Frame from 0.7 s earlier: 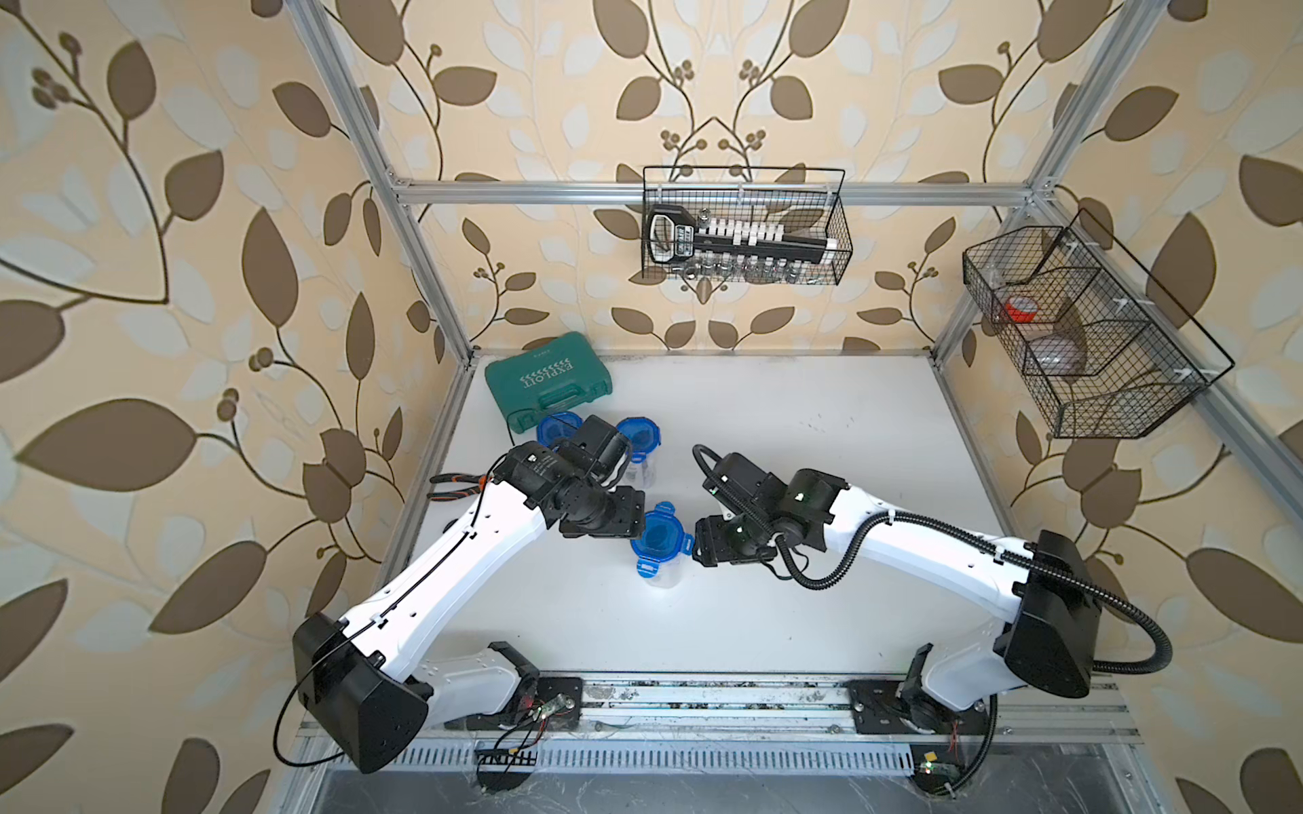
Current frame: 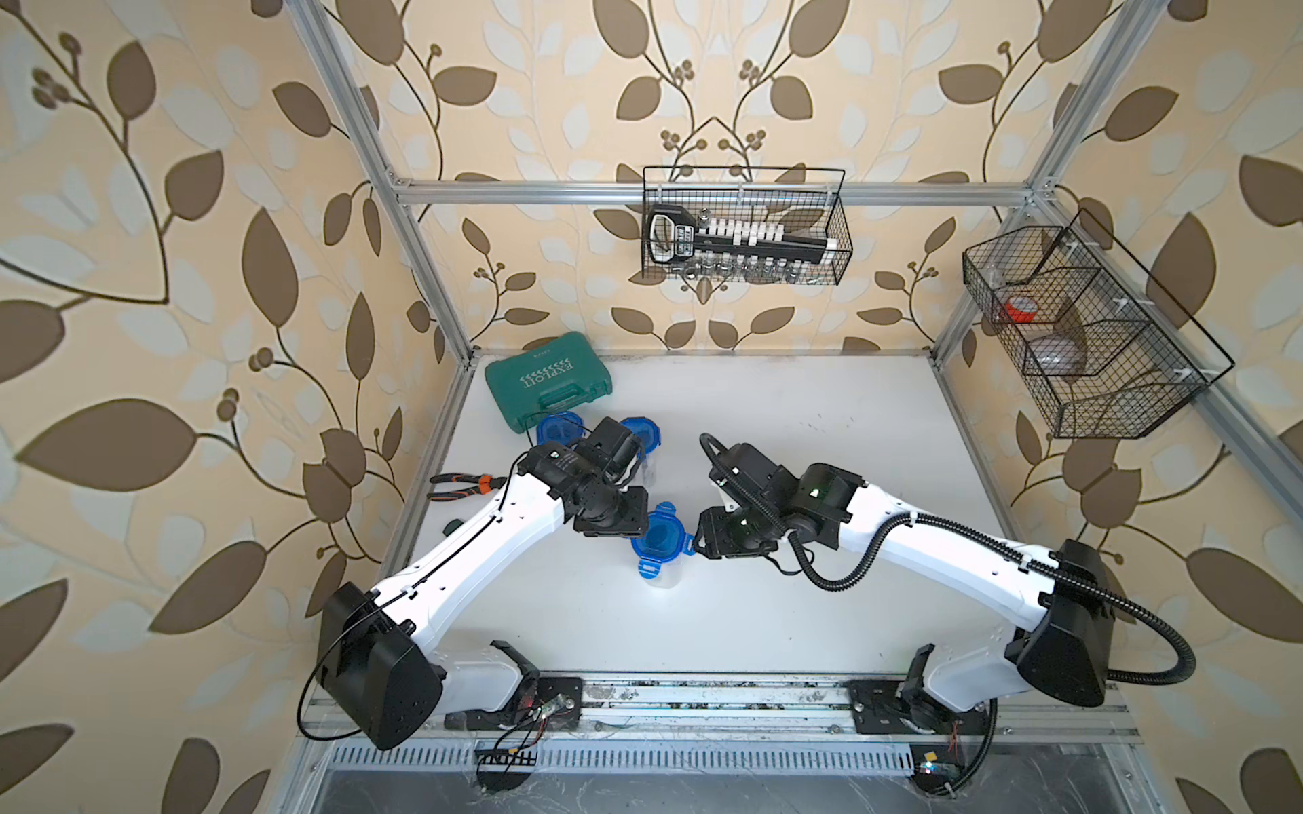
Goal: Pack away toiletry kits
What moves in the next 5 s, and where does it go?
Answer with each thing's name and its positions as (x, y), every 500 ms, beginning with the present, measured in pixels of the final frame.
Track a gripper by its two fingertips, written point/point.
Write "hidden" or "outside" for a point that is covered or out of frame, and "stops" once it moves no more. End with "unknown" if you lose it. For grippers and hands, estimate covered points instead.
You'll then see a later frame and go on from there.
robot's left gripper: (619, 526)/(647, 526) (624, 530)/(651, 529) (624, 532)/(651, 531) (612, 528)/(646, 529) (627, 523)/(654, 526) (630, 528)/(656, 531) (639, 531)/(664, 532) (639, 533)/(665, 530) (642, 536)/(670, 527) (649, 547)/(678, 530) (636, 533)/(675, 512)
robot's right gripper: (695, 546)/(722, 545) (691, 552)/(715, 550) (689, 546)/(707, 545) (684, 541)/(700, 541) (684, 543)/(703, 542) (682, 536)/(699, 536) (681, 545)/(695, 547) (677, 543)/(690, 546) (678, 541)/(690, 544) (680, 531)/(693, 534) (681, 524)/(707, 526)

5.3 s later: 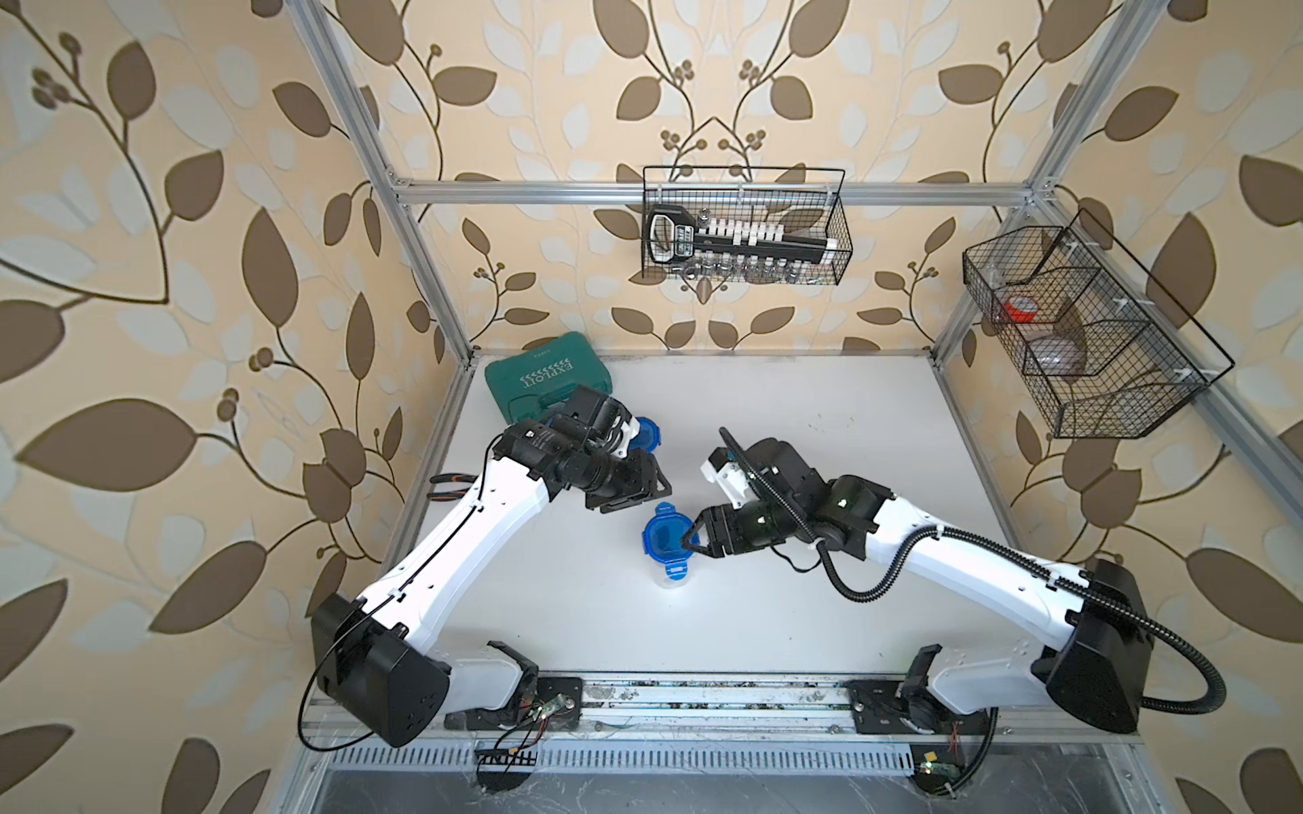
robot's left gripper: (644, 499)/(671, 491) (663, 499)/(691, 496) (665, 507)/(693, 504) (666, 508)/(693, 501) (668, 513)/(694, 503) (667, 524)/(693, 513) (654, 534)/(695, 516) (632, 519)/(680, 507) (509, 535)/(564, 517) (499, 511)/(550, 496) (506, 483)/(554, 472)
robot's right gripper: (683, 544)/(708, 540) (679, 571)/(704, 567) (689, 566)/(713, 567) (692, 567)/(716, 568) (700, 563)/(724, 565) (704, 560)/(728, 563) (703, 554)/(727, 556) (721, 545)/(762, 544) (864, 487)/(918, 510) (858, 476)/(911, 484) (852, 458)/(903, 463)

